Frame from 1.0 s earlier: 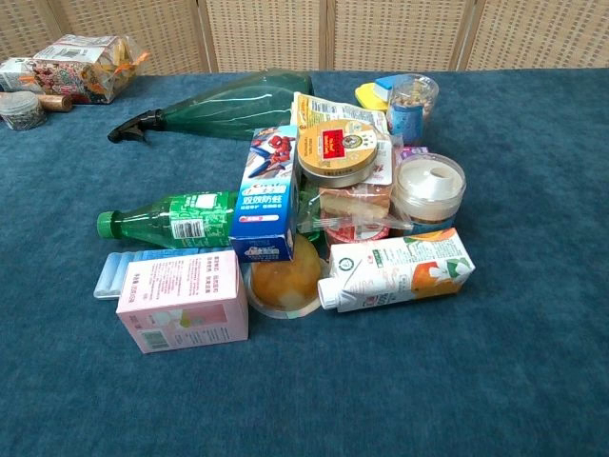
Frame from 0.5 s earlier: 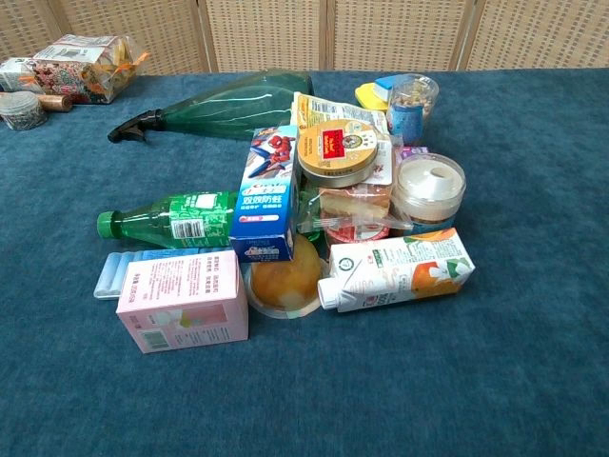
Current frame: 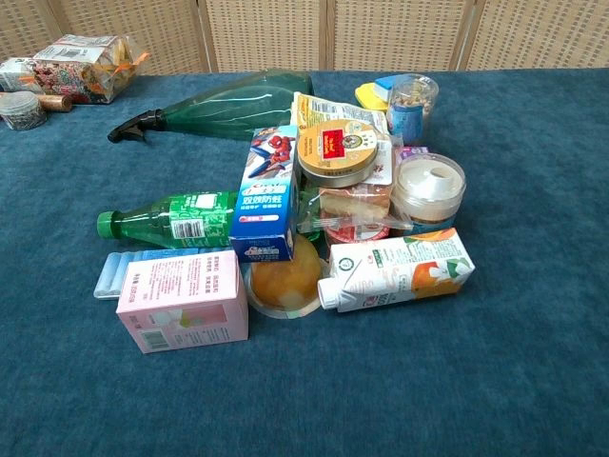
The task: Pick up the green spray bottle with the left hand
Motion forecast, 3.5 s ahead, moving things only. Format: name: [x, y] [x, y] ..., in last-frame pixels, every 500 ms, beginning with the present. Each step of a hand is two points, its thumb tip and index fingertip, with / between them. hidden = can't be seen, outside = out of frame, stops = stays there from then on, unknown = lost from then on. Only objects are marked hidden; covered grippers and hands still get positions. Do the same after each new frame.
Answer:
green spray bottle: [228, 107] [228, 107] [228, 107] [228, 107] [228, 107] [223, 105] [176, 61] [33, 2]
five-fingered robot hand: outside [0, 63]/[30, 13] [94, 97]/[119, 42] [158, 117]/[174, 67] [189, 135]/[197, 91] [196, 136]/[191, 96] [181, 106]/[169, 63] outside

